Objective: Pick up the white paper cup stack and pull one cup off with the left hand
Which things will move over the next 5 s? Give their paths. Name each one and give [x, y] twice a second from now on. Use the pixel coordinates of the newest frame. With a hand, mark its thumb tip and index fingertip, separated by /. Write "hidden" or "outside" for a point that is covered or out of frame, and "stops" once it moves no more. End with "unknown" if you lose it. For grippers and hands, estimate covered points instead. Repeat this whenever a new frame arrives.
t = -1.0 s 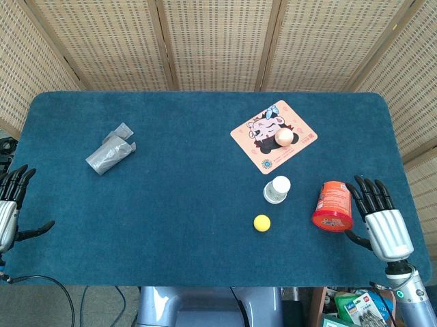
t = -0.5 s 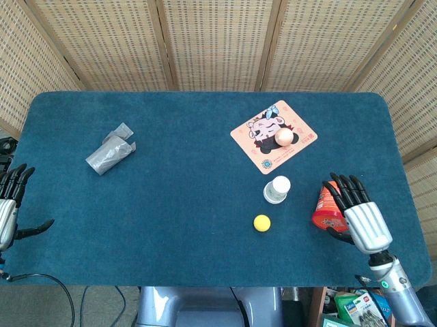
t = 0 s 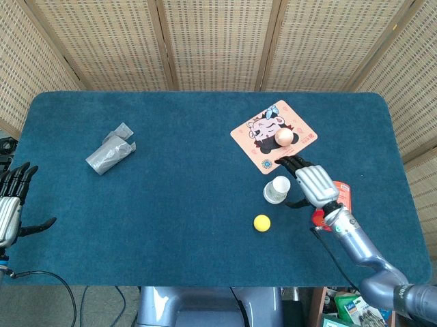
white paper cup stack: [277, 189] [277, 189] [277, 189] [275, 189] [258, 182] [231, 176] [218, 172] [215, 174] [212, 176] stops
white paper cup: [276, 191] [276, 191] [276, 191] [274, 190] [257, 183] [229, 176] [216, 173] [213, 175] [210, 177] stops
left robot hand: [56, 219]/[38, 167] [57, 218]/[40, 166] [58, 218]/[41, 166] [60, 218]/[44, 166] [72, 211]/[58, 159] [113, 190]/[109, 142] [153, 181]/[157, 143] [174, 176]/[180, 151] [187, 173]/[190, 157] [192, 175]/[195, 162] [194, 178]/[198, 167]
right robot hand: [285, 203]/[275, 161] [273, 200]/[264, 168] [274, 200]/[268, 176] [271, 194]/[270, 178] [257, 185]/[259, 169] [236, 172]/[241, 160] [225, 166]/[229, 157] [222, 167]/[226, 159] [219, 169]/[223, 161] stops

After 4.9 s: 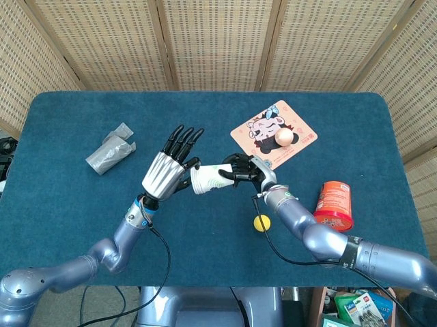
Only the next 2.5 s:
white paper cup stack: [212, 178] [215, 177] [227, 170] [248, 167] [264, 168] [270, 169]
white paper cup: [210, 178] [212, 178] [202, 171] [169, 162] [136, 177] [117, 189]
left robot hand: [193, 178]/[198, 167] [195, 178]/[199, 170] [186, 174]/[188, 164] [152, 168]/[154, 157] [124, 176]/[127, 168] [110, 179]/[122, 149]
right robot hand: [218, 171]/[223, 163] [221, 171]/[225, 163] [231, 166]/[236, 158] [251, 163]/[255, 156] [264, 171]/[265, 158] [278, 184]/[271, 152]

